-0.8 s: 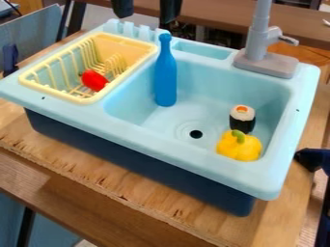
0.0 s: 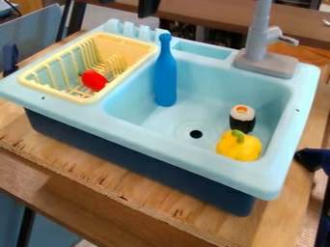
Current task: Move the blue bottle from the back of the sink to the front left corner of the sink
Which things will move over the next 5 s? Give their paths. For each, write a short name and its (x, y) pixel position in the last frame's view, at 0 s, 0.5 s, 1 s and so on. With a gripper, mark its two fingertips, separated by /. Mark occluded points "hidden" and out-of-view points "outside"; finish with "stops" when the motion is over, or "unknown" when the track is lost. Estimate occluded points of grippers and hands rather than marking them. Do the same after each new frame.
blue bottle: (166, 74) (166, 74) (166, 74) (166, 74) (166, 74) (158, 76) (151, 78) (137, 86) (119, 99) (124, 104) (125, 105)
black robot gripper: (107, 2)/(145, 16) (118, 16)/(152, 28) (129, 30)/(160, 39) (140, 40)/(166, 47) (151, 47)/(172, 52) (145, 47)/(164, 52) (138, 47)/(156, 52) (123, 57)/(140, 61) (103, 73)/(117, 76) (97, 74)/(127, 81) (102, 32)/(141, 41)

